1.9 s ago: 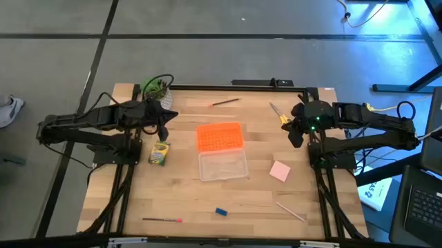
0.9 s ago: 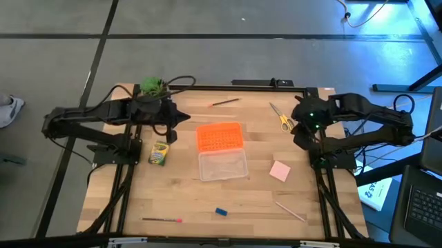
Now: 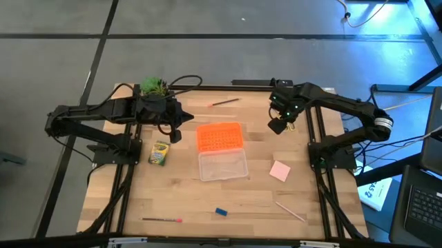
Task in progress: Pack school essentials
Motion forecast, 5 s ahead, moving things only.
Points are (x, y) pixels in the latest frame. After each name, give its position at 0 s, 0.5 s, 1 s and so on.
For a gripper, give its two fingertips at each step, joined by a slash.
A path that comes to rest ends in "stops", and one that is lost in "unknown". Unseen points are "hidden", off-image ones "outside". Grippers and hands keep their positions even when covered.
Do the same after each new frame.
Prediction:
yellow-handled scissors: (283, 118) (283, 118) (283, 118) (283, 118) (283, 118) (280, 118) (278, 122) (267, 121) (249, 128) (237, 136) (233, 145)
robot's left gripper: (194, 117)/(194, 118) (194, 117)/(194, 118) (195, 117)/(195, 117) (195, 116)/(195, 117) (195, 116)/(195, 117) (195, 117)/(195, 117) (195, 116)/(195, 117) (194, 117)/(194, 117) (195, 117)/(195, 118) (195, 130)/(195, 130) (194, 138)/(194, 139)
robot's right gripper: (277, 128)/(283, 123) (277, 130)/(283, 126) (280, 131)/(286, 127) (278, 132)/(284, 128) (281, 132)/(285, 130) (283, 131)/(283, 131) (281, 132)/(282, 131) (274, 131)/(274, 131) (259, 134)/(259, 133) (243, 152)/(243, 151) (239, 164)/(239, 163)

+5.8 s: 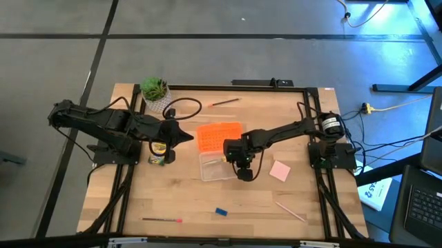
robot's left gripper: (194, 139)/(194, 139) (193, 138)/(193, 139) (193, 139)/(193, 139) (198, 144)/(198, 145) (203, 162)/(203, 162) (203, 165)/(203, 166) (202, 169)/(202, 170) (205, 183)/(205, 183) stops
robot's right gripper: (239, 167)/(239, 166) (239, 168)/(239, 165) (242, 157)/(242, 153) (256, 148)/(255, 143) (285, 164)/(284, 159) (298, 182)/(298, 177) (295, 198)/(295, 189) (282, 210)/(284, 203) (280, 208)/(282, 202) stops

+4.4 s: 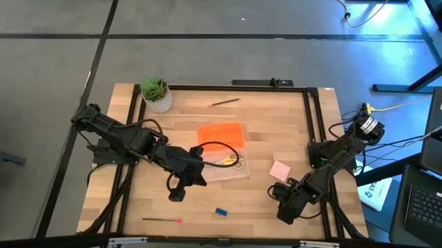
pale pink pencil: (290, 211) (290, 211) (291, 211) (290, 209) (285, 205) (275, 197) (269, 189) (269, 184) (270, 183) stops
robot's right gripper: (279, 208)/(280, 202) (279, 207)/(281, 201) (280, 204)/(281, 201) (278, 204)/(279, 201) (274, 203)/(275, 201) (267, 194)/(268, 192) (263, 186)/(263, 184) (261, 184)/(261, 182) (261, 184)/(261, 182) (260, 185)/(261, 178) (260, 183)/(261, 177)

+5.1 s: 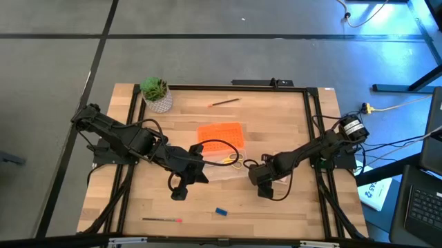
pale pink pencil: (270, 180) (268, 179) (265, 177) (244, 176) (223, 178) (218, 179) (221, 178) (225, 176) stops
robot's left gripper: (207, 182)/(207, 183) (208, 181)/(208, 182) (208, 182)/(208, 182) (208, 181)/(207, 182) (206, 179)/(206, 179) (206, 178)/(206, 179) (206, 179)/(206, 179) (206, 178)/(206, 179) (193, 166)/(193, 166) (168, 154)/(169, 155) (164, 153)/(165, 153)
robot's right gripper: (260, 182)/(261, 177) (260, 180)/(260, 179) (259, 178)/(259, 177) (244, 168)/(244, 167) (223, 164)/(222, 164) (218, 171)/(217, 171) (218, 176)/(218, 175) (218, 178)/(217, 175) (226, 172)/(225, 168) (227, 160)/(226, 155) (222, 137)/(222, 131)

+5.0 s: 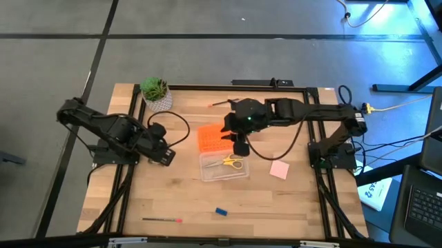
yellow and green crayon box: (159, 154) (159, 154) (159, 154) (159, 154) (159, 154) (159, 154) (159, 154) (162, 155) (165, 156) stops
robot's left gripper: (164, 153)/(165, 153) (163, 154)/(163, 154) (161, 153)/(162, 153) (158, 158)/(158, 159) (153, 155)/(163, 158) (151, 151)/(167, 156) (150, 151)/(167, 155) (151, 151)/(167, 154) (160, 154)/(176, 157) stops

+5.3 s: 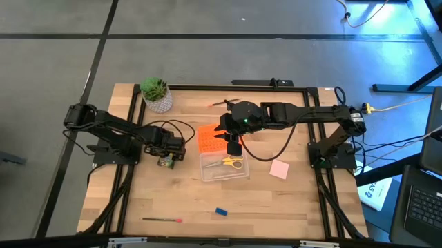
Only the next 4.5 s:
yellow and green crayon box: (168, 157) (183, 156) (199, 154) (211, 156) (218, 162) (220, 165) stops
robot's left gripper: (164, 156)/(175, 158) (171, 157)/(181, 162) (190, 153)/(198, 161) (214, 154)/(218, 166) (217, 158)/(220, 170) (217, 159)/(219, 171) stops
robot's right gripper: (215, 136)/(215, 130) (216, 136)/(216, 130) (234, 142)/(234, 135) (242, 145)/(241, 138) (244, 145)/(243, 139) (244, 145)/(243, 139) (246, 146)/(245, 139) stops

